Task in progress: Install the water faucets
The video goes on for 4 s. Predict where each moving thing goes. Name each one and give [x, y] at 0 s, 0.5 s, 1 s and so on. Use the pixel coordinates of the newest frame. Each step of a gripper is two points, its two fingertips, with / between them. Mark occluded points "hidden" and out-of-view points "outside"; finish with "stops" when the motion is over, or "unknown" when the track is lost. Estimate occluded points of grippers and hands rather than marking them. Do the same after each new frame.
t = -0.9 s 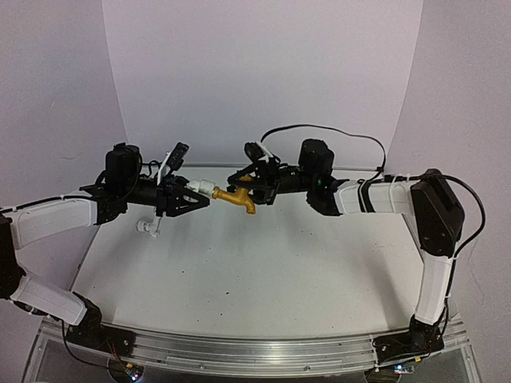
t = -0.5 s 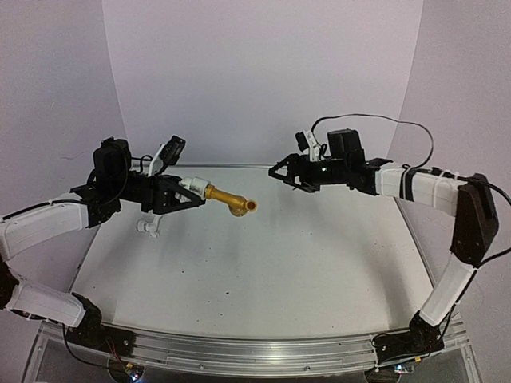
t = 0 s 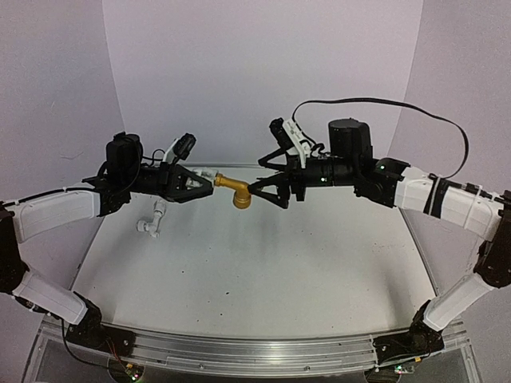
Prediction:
yellow faucet with white elbow fitting: [224, 184] [224, 171] [227, 171] [228, 173] [228, 175] [223, 180] [214, 197] [206, 214] [199, 228]
left gripper: [212, 191]/[208, 180] [210, 175]/[206, 167] [211, 176]/[210, 168] [212, 180]/[213, 171] [212, 182]/[212, 172] [205, 186]/[208, 175] [193, 200]/[199, 186] [181, 214]/[191, 196] [171, 225]/[184, 205]
right gripper: [248, 188]/[259, 162] [232, 173]/[240, 165] [249, 165]/[260, 156] [260, 185]/[267, 159] [247, 212]/[245, 168] [244, 197]/[240, 171] [269, 186]/[269, 166] [294, 176]/[298, 162] [315, 167]/[322, 159]

